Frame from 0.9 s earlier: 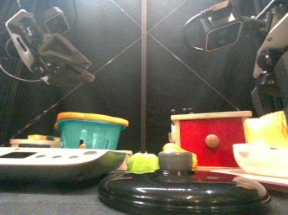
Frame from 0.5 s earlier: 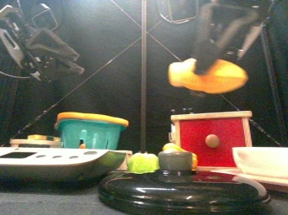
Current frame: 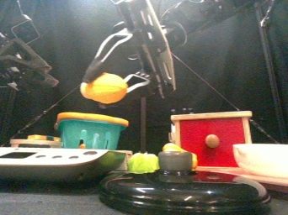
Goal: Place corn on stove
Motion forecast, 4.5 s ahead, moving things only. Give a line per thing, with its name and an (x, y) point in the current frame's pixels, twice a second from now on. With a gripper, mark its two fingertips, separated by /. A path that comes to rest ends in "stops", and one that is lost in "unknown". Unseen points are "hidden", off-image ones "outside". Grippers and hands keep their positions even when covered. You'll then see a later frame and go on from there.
yellow toy corn cob: (104, 88) (83, 90) (87, 98) (90, 106) (86, 117) (79, 127) (83, 135) (81, 135) (71, 137) (71, 137)
left gripper: (50, 69)/(58, 83) (46, 65)/(54, 80) (43, 70)/(51, 85) (39, 74)/(48, 89) (39, 80)/(47, 93) (53, 88)/(56, 98) stops
right gripper: (85, 81)/(101, 106) (65, 82)/(80, 108) (68, 93)/(87, 114) (72, 104)/(94, 120) (70, 117)/(92, 132) (62, 128)/(85, 144) (66, 136)/(92, 150) (63, 136)/(90, 150) (55, 134)/(93, 150) (52, 134)/(94, 150)

